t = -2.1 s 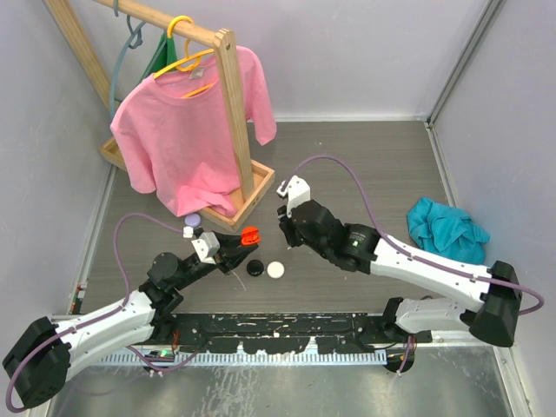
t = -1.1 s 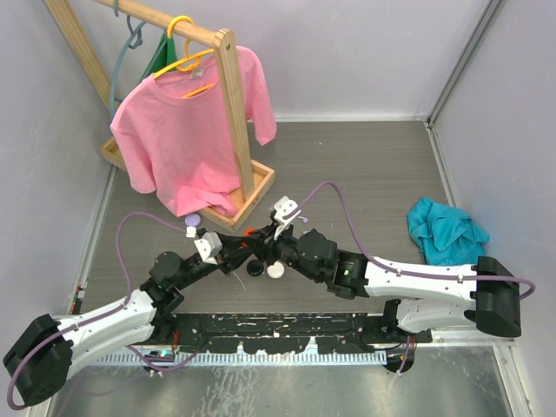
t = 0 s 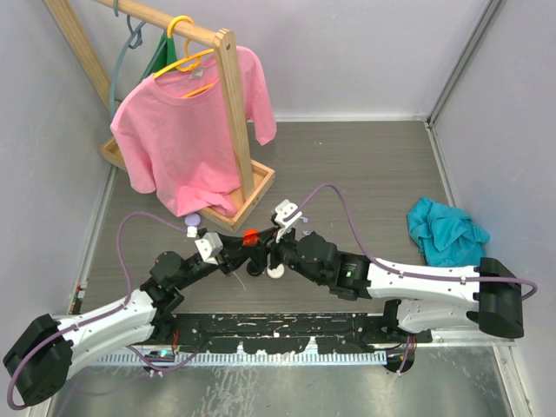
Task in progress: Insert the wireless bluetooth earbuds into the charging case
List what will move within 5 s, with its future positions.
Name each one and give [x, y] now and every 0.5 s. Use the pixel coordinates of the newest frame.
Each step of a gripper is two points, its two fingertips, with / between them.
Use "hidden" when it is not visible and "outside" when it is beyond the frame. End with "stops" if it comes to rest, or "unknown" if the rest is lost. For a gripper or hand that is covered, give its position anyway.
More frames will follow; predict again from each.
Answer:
orange charging case: [250, 237] [253, 244] [258, 246] [263, 242] [270, 236] [276, 237] [271, 246] stops
robot's left gripper: [255, 239]/[258, 245] [260, 243]/[263, 250] [264, 249]/[266, 255] [266, 245]/[268, 251] [272, 232]/[276, 237] [274, 247]/[279, 248] [266, 250]/[278, 250] [226, 237]/[247, 235] [181, 236]/[203, 228] [179, 229]/[197, 218] [182, 223]/[193, 214]
robot's right gripper: [243, 245]/[257, 233] [251, 238]/[267, 219] [253, 261]/[260, 241] [263, 262]/[269, 241] [293, 235]/[312, 223] [313, 226]/[336, 220] stops

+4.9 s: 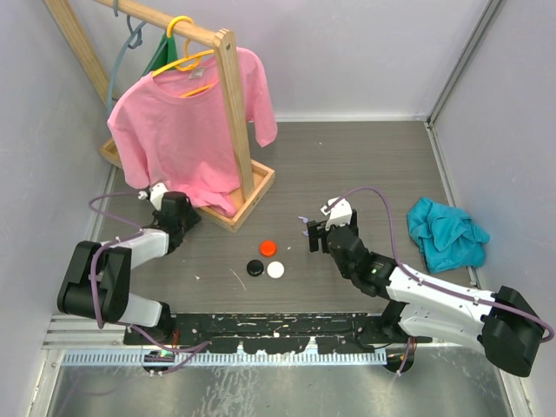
purple charging case: hidden [199, 237] [215, 257] [223, 262] hidden [229, 262] hidden hidden hidden [256, 227] [262, 233]
robot's left gripper: [181, 223]/[193, 214] [190, 240]/[201, 232] [207, 258]/[220, 251] [217, 264]/[232, 256] [229, 266]/[246, 259] [216, 260]/[236, 257] [217, 262]/[237, 260] [221, 259]/[236, 259] [232, 240]/[246, 243] [251, 221]/[262, 231] [260, 227]/[269, 241]
robot's right gripper: [311, 229]/[337, 221] [311, 229]/[337, 221] [311, 229]/[337, 222] [311, 229]/[337, 222] [311, 230]/[336, 222] [311, 231]/[336, 223] [310, 231]/[336, 223] [309, 233]/[334, 225] [298, 230]/[323, 218] [280, 217]/[301, 203] [268, 231]/[282, 221]

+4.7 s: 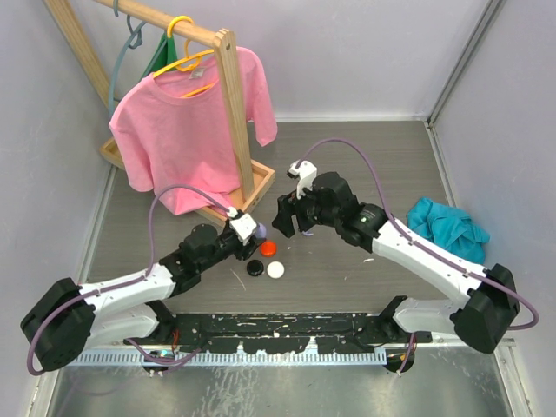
purple charging case: [259, 231] [265, 235] [268, 238] [268, 239] [268, 240] [272, 237] [279, 238] [278, 244] stops
robot's left gripper: [255, 225]/[264, 237] [263, 228]/[271, 242] [265, 230]/[272, 245] [264, 231]/[272, 245] [265, 231]/[273, 246] [264, 228]/[274, 247] [262, 224]/[271, 244] [272, 239]/[275, 256] [276, 243]/[277, 252] stops
robot's right gripper: [274, 223]/[291, 211] [265, 235]/[276, 227] [265, 233]/[270, 230] [263, 235]/[269, 230] [263, 236]/[268, 232] [264, 234]/[268, 230] [276, 233]/[278, 227] [274, 243]/[275, 236] stops

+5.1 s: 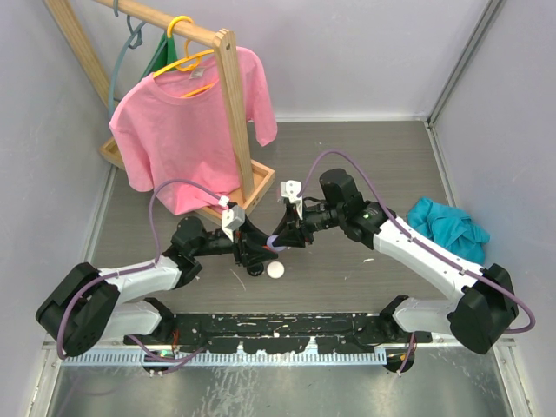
purple charging case: [276, 243] [275, 244] [275, 245] [275, 246] [272, 237] [266, 229] stops
robot's left gripper: [277, 243]/[278, 254] [278, 246]/[278, 252] [277, 247]/[277, 253] [275, 248]/[275, 255] [272, 242]/[274, 249] [265, 232]/[268, 237] stops
robot's right gripper: [273, 243]/[273, 236] [272, 245]/[272, 238] [272, 245]/[273, 229] [276, 236]/[280, 217] [278, 227]/[287, 207] [292, 220]/[308, 209] [300, 229]/[310, 223] [300, 235]/[310, 229] [301, 239]/[311, 233] [301, 240]/[310, 235] [300, 233]/[310, 227]

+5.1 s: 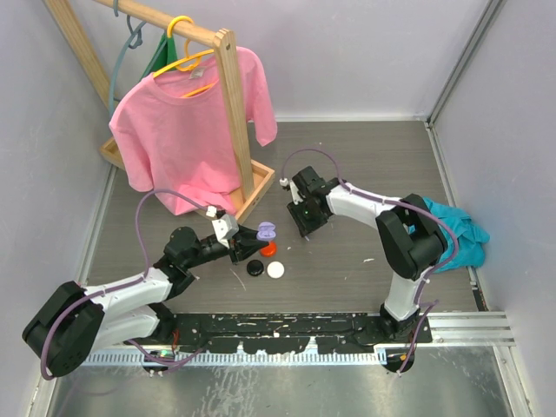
purple charging case: [267, 231] [267, 232] [264, 229] [261, 226] [257, 225] stops
purple earbud: [307, 238] [309, 235] hidden hidden hidden [258, 227] stops
robot's left gripper: [265, 235]/[268, 241] [265, 236]/[268, 242] [264, 233]/[267, 239] [260, 230]/[264, 235] [258, 229]/[261, 235] stops
robot's right gripper: [302, 235]/[310, 231] [305, 234]/[310, 231] [304, 232]/[307, 229] [288, 215]/[291, 213] [273, 220]/[276, 217] [258, 226]/[260, 223] [260, 222]/[262, 219] [258, 224]/[260, 222] [258, 227]/[260, 224] [259, 230]/[261, 227] [264, 230]/[277, 219]

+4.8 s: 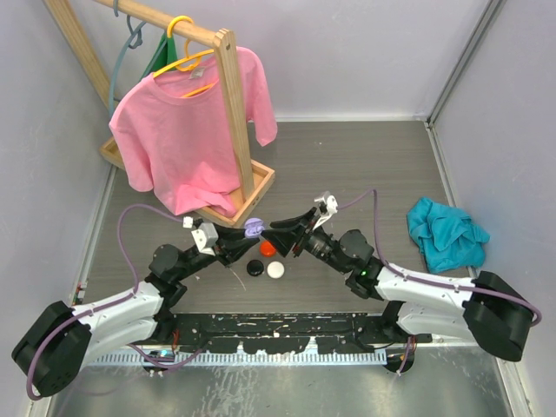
robot's right gripper: [262, 231]/[270, 223] [268, 220]/[288, 207] [299, 217]/[319, 210] [287, 216]/[304, 208] [284, 220]/[298, 214] [293, 232]/[306, 226] [299, 224]/[312, 218] [303, 223]/[310, 219] [302, 225]/[308, 221] [302, 225]/[306, 223] [304, 229]/[308, 227]

